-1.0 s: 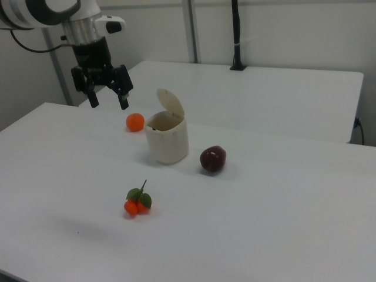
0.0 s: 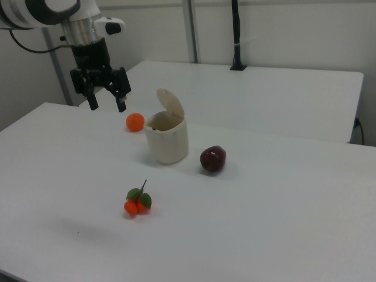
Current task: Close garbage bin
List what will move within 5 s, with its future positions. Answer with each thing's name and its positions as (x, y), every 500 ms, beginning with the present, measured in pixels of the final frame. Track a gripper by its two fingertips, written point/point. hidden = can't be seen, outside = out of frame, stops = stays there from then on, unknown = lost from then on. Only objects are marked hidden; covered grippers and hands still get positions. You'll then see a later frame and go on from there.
cream garbage bin lid: (170, 103) (170, 103) (170, 103) (170, 103) (170, 103) (170, 104) (169, 105) (168, 107) (167, 111) (167, 117) (166, 119)
gripper: (123, 110)/(97, 109) (113, 114)/(108, 113) (116, 108)/(116, 108) (144, 100)/(143, 100) (162, 84)/(162, 83) (169, 82)/(169, 82) (169, 85)/(169, 85) (169, 90)/(168, 90) (163, 106)/(162, 106) (157, 115)/(157, 115) (158, 122)/(157, 122)

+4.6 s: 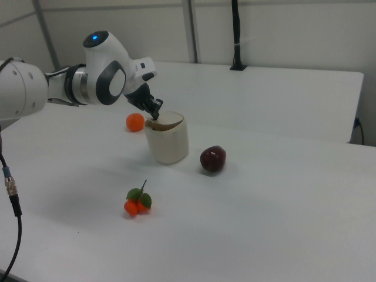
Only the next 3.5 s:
gripper: (157, 116)/(157, 116) (158, 123)/(158, 123) (158, 124)/(158, 124) (158, 124)/(158, 124) (158, 124)/(158, 124) (152, 117)/(152, 117) (129, 110)/(129, 110) (103, 109)/(102, 109)

